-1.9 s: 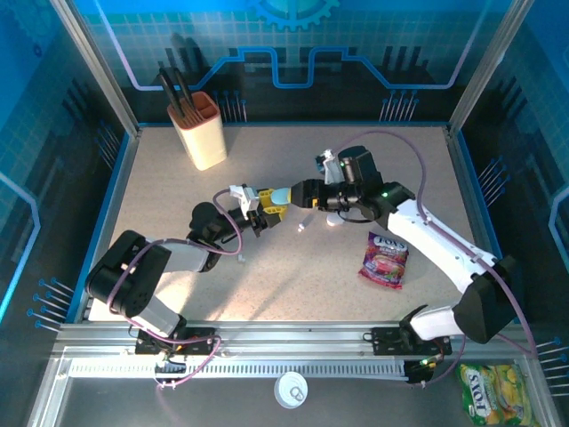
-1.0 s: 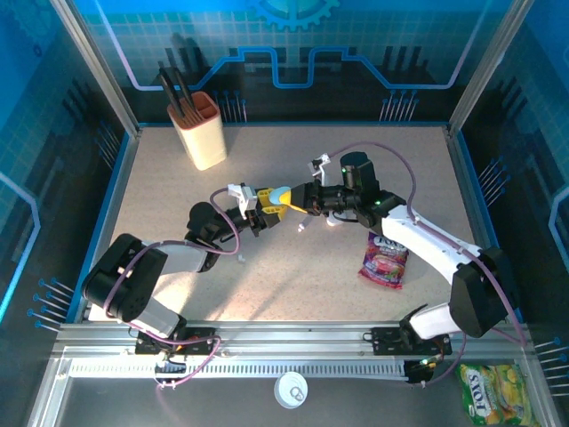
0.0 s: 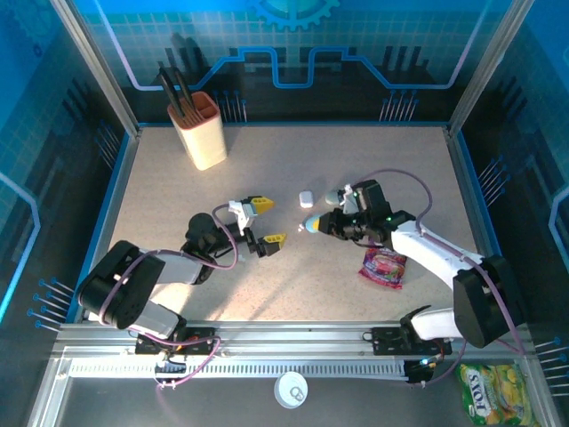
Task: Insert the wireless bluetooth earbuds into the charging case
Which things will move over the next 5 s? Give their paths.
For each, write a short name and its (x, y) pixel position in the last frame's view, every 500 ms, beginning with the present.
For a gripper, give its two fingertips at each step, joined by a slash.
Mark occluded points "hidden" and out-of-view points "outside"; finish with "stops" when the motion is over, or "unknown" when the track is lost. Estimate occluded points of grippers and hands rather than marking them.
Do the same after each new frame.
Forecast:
light blue charging case: (314, 224) (331, 243) (340, 250) stops
white oval charging case: hidden (336, 218) (336, 218) (336, 218) (336, 218) (336, 218) (327, 223) (327, 226) (328, 227) (329, 229) (331, 217)
robot's left gripper: (275, 205)/(286, 234) (280, 205)/(291, 233) (309, 198)/(320, 226) (323, 206)/(334, 230) (330, 210)/(340, 230) (332, 218)/(336, 226) (322, 224)/(326, 233) (325, 224)/(327, 235) (329, 224)/(330, 236) (328, 221)/(330, 244) (320, 204)/(326, 232)
robot's right gripper: (318, 227)/(322, 228) (332, 255)/(337, 256) (353, 237)/(373, 242) (371, 234)/(392, 240) (371, 240)/(391, 246) (371, 240)/(391, 247) (362, 235)/(378, 242) (345, 227)/(356, 234) (335, 228)/(341, 232) (336, 229)/(338, 231) (339, 215)/(340, 217)

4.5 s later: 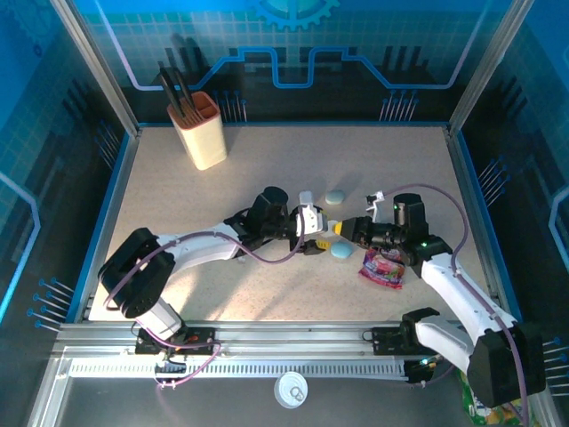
white oval charging case: (329, 229) (331, 217) (332, 205) (333, 200) (330, 207) (328, 214) (322, 221) (314, 225) (311, 225) (303, 220) (291, 214)
robot's left gripper: (328, 222)/(330, 244) (320, 204)/(326, 232) (327, 194)/(331, 221) (335, 192)/(337, 211) (335, 196)/(336, 209) (336, 203)/(336, 215) (322, 220)/(322, 231) (314, 225)/(315, 236) (312, 223)/(313, 234) (311, 225)/(311, 236) (292, 211)/(294, 222)
robot's right gripper: (336, 229)/(338, 231) (339, 215)/(340, 217) (341, 203)/(340, 206) (342, 200)/(341, 203) (342, 200)/(340, 203) (346, 197)/(343, 210) (334, 214)/(354, 201) (311, 238)/(332, 209) (314, 227)/(337, 200) (315, 217)/(340, 192) (332, 205)/(356, 199)

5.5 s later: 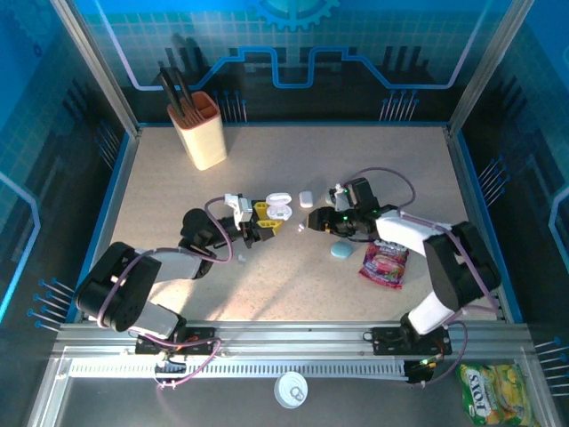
white earbud: (301, 227) (299, 228) (297, 228) hidden hidden hidden hidden hidden hidden (286, 216) (285, 218)
robot's right gripper: (309, 224)/(322, 227) (291, 220)/(303, 223) (291, 223)/(301, 226) (291, 226)/(298, 227) (293, 226)/(296, 227) (315, 217)/(320, 218) (331, 225)/(337, 225) (331, 222)/(335, 222) (311, 214)/(315, 212) (290, 215)/(292, 212) (288, 217)/(291, 214)

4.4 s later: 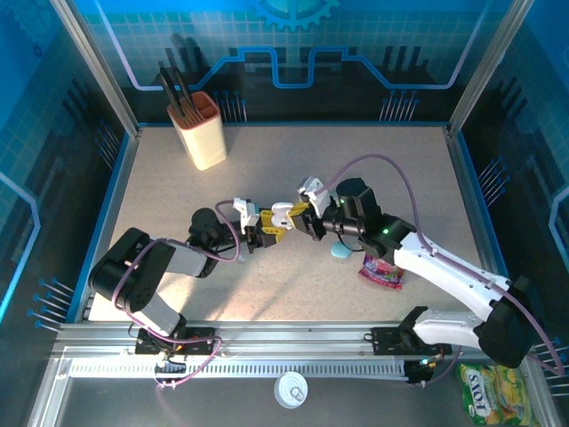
white oval charging case: (283, 216) (283, 216) (282, 215) (277, 210) (262, 196) (235, 167) (227, 161) (220, 156) (227, 161) (232, 165) (232, 165)
white earbud: (286, 216) (285, 218) (284, 219) (281, 214) (268, 200) (242, 171) (234, 165) (228, 160) (234, 165) (239, 169) (239, 169)
robot's left gripper: (284, 219)/(285, 229) (284, 219)/(285, 229) (283, 218)/(285, 228) (281, 215)/(283, 225) (263, 199)/(267, 208) (237, 172)/(243, 179) (222, 161)/(229, 167) (222, 161)/(229, 167) (224, 162)/(230, 168) (234, 170)/(240, 176) (235, 170)/(241, 177)
robot's right gripper: (291, 214)/(293, 211) (288, 217)/(291, 214) (289, 218)/(292, 215) (287, 219)/(295, 209) (289, 224)/(302, 212) (243, 255)/(257, 242) (233, 259)/(246, 249) (239, 259)/(245, 254) (265, 250)/(270, 246) (298, 259)/(304, 255) (294, 255)/(306, 244)

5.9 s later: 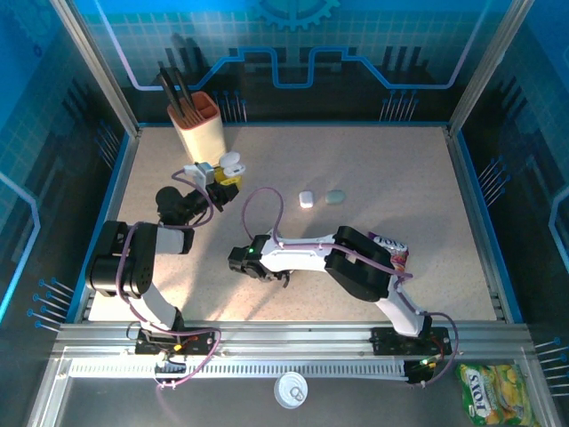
white oval charging case: (232, 165) (232, 165) (232, 165) (243, 169) (257, 175) (276, 186) (291, 196) (295, 199) (295, 200) stops
white earbud: (239, 169) (239, 169) (239, 169) (250, 174) (263, 179) (282, 191) hidden hidden hidden (300, 206) (301, 208)
robot's left gripper: (233, 170)/(240, 176) (233, 170)/(240, 176) (233, 170)/(240, 176) (233, 170)/(240, 176) (249, 177)/(255, 183) (278, 192)/(283, 200) (293, 202)/(297, 211) (295, 202)/(299, 212) (295, 201)/(300, 210) (295, 200)/(300, 210) (295, 207)/(299, 216)
robot's right gripper: (296, 259)/(303, 252) (299, 259)/(304, 254) (302, 257)/(306, 253) (302, 257)/(306, 254) (302, 238)/(307, 236) (301, 215)/(305, 214) (292, 199)/(297, 199) (291, 200)/(296, 200) (289, 201)/(296, 201) (292, 197)/(305, 196) (293, 177)/(302, 175)

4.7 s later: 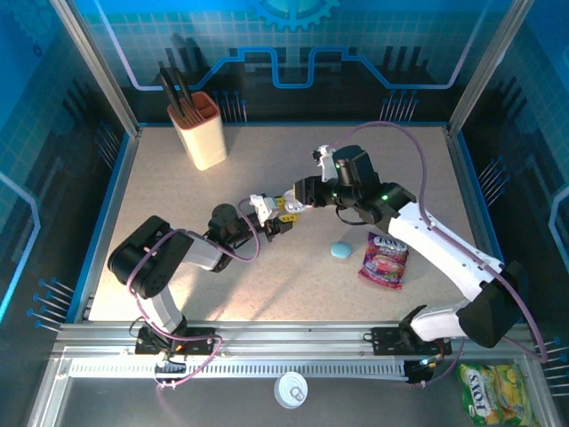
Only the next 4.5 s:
white oval charging case: (295, 202) (296, 204) (296, 205) (296, 197) (297, 197) (298, 197) (317, 215) (320, 219) (324, 224) (325, 226)
robot's left gripper: (294, 204)/(299, 213) (295, 205)/(299, 215) (295, 205)/(300, 214) (296, 196)/(300, 206) (297, 197)/(301, 207) (294, 191)/(304, 213) (283, 204)/(297, 234) (279, 219)/(291, 247) (247, 198)/(272, 219) (198, 208)/(229, 215)
robot's right gripper: (296, 188)/(306, 187) (295, 184)/(303, 181) (302, 190)/(312, 187) (307, 194)/(317, 200) (302, 196)/(303, 201) (304, 197)/(305, 200) (322, 213)/(325, 216) (324, 220)/(333, 225) (350, 197)/(377, 202) (380, 207)/(413, 208)

